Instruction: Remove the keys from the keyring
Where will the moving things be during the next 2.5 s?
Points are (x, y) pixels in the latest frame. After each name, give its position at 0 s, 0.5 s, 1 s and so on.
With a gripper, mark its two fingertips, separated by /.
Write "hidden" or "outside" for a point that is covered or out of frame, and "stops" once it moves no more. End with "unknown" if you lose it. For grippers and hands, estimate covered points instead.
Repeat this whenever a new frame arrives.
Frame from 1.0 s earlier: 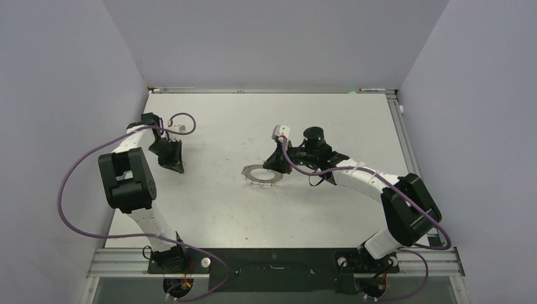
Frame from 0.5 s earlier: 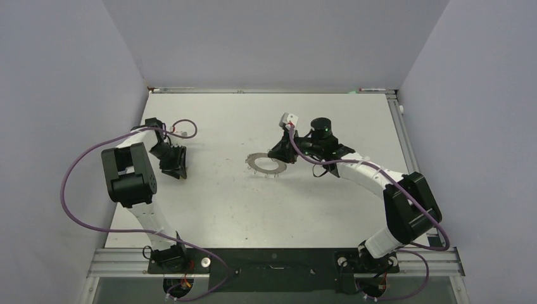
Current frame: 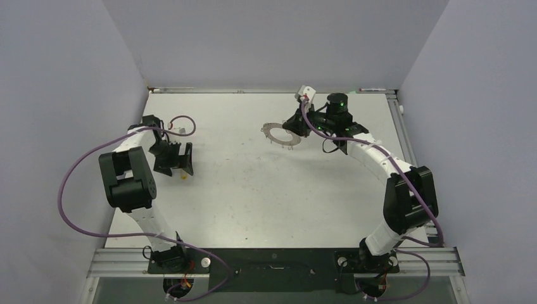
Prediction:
large flat metal keyring disc: (281, 134) (286, 144) (274, 158) (269, 165) stops
robot's left gripper: (172, 175)/(193, 173) (172, 163)/(193, 162) (177, 160)/(198, 160) (180, 163)/(200, 162) (193, 167)/(212, 173) (188, 158)/(208, 162)
robot's right gripper: (283, 126)/(284, 124) (283, 136)/(284, 135) (270, 166)/(271, 164) (267, 183)/(270, 178) (276, 172)/(285, 157) (322, 136)/(338, 129)

